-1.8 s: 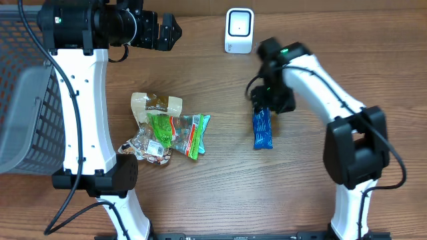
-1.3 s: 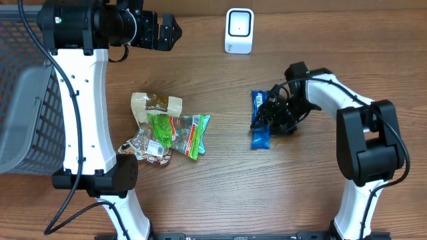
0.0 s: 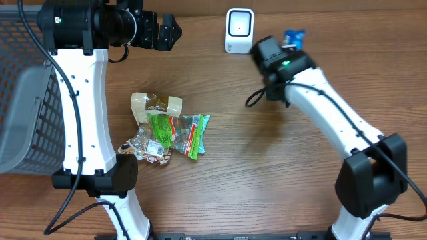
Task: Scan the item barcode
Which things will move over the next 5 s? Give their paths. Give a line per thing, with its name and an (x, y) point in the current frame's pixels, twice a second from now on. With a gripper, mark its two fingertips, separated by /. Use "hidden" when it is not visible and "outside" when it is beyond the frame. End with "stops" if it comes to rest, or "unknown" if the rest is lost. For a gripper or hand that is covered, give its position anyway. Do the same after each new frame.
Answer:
blue snack packet: (288, 57) (270, 29) (267, 51) (273, 51) (280, 41) (275, 48) (261, 66) (247, 83) (237, 75) (229, 59) (225, 57)
robot's right gripper: (293, 86)/(294, 86) (292, 39)/(292, 39) (282, 54)/(283, 53) (258, 101)/(258, 100) (275, 55)/(276, 55) (274, 69)/(274, 69) (274, 95)/(275, 94) (259, 104)/(260, 104) (268, 112)/(269, 112) (249, 73)/(250, 73) (231, 92)/(232, 91)

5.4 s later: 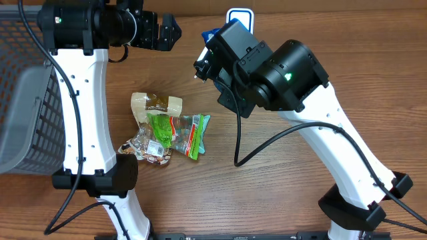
blue snack packet: (223, 61) (230, 41) hidden (256, 19) (254, 13) (252, 6) (251, 5) (250, 7) (255, 11) stops
robot's right gripper: (235, 89)/(235, 88) (241, 57)/(241, 57) (253, 30)/(254, 29) (266, 36)/(266, 35) (273, 28)/(273, 27) (271, 12)/(271, 11) (271, 12)/(272, 12) (270, 13)/(270, 13) (275, 21)/(275, 21) stops

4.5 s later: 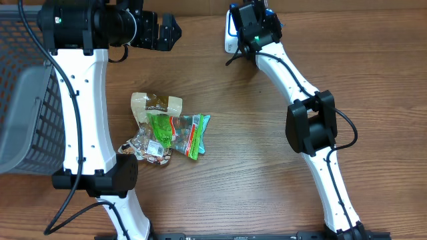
blue snack packet: (256, 13) (256, 12) (254, 9) (262, 9) (275, 3) (374, 49) (377, 106) stops
robot's left gripper: (142, 29)/(178, 32) (142, 29)/(178, 32) (142, 29)/(178, 32) (142, 29)/(178, 32) (142, 29)/(178, 32) (142, 29)/(178, 32) (142, 29)/(178, 32) (142, 29)/(178, 32) (142, 29)/(178, 32) (138, 32)/(174, 35) (107, 27)/(148, 30)
robot's right gripper: (274, 22)/(275, 22) (274, 22)/(275, 21) (272, 17)/(273, 17) (263, 44)/(263, 43) (311, 27)/(312, 27) (384, 75)/(385, 76) (363, 96)/(388, 115) (301, 67)/(312, 76) (206, 95)/(224, 101) (180, 125)/(201, 129) (189, 132)/(190, 132)

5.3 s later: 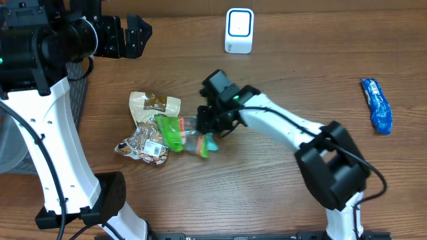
green and clear snack bag: (183, 135) (233, 133) (239, 126) (237, 126) (233, 126) (264, 127) (274, 127) (271, 129) (266, 120) (265, 93) (259, 73)
robot's right gripper: (201, 128)/(202, 128) (244, 117)/(247, 114) (258, 109)/(287, 103) (239, 134)/(262, 151) (232, 134)/(238, 140) (269, 136)/(272, 137) (269, 123)/(293, 124) (273, 115)/(280, 116) (268, 116)/(268, 116) (266, 75)/(266, 75) (259, 65)/(259, 65)

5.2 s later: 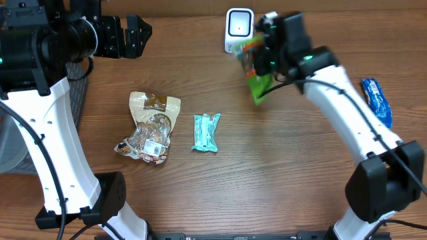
green and clear snack bag: (256, 67) (266, 10) (265, 25) (262, 26) (262, 27) (263, 24) (264, 23) (263, 25) (264, 25) (281, 44) (318, 87)
robot's right gripper: (258, 50)/(258, 50) (270, 10)/(270, 10) (262, 18)/(262, 18) (256, 18)/(256, 18) (255, 20)/(255, 20) (258, 17)/(258, 17) (253, 15)/(253, 15) (253, 19)/(253, 19) (254, 19)/(254, 19) (277, 22)/(277, 22) (344, 68)/(344, 68)

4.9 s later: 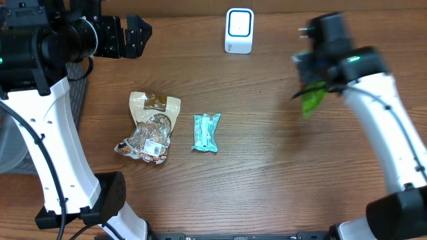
green and clear snack bag: (312, 83) (344, 103) (358, 111) stops
teal snack packet: (206, 133) (206, 133) (206, 133) (206, 133) (206, 133) (213, 129) (234, 119) (251, 111) (251, 111) (251, 111) (261, 100)
robot's right gripper: (324, 66)/(324, 66) (372, 83)/(377, 86) (354, 78)/(367, 86) (247, 78)/(258, 82) (210, 124)/(224, 128) (200, 138)/(214, 145) (243, 132)/(246, 132) (250, 119)/(274, 109) (246, 106)/(268, 122) (245, 116)/(262, 129) (263, 106)/(287, 113)

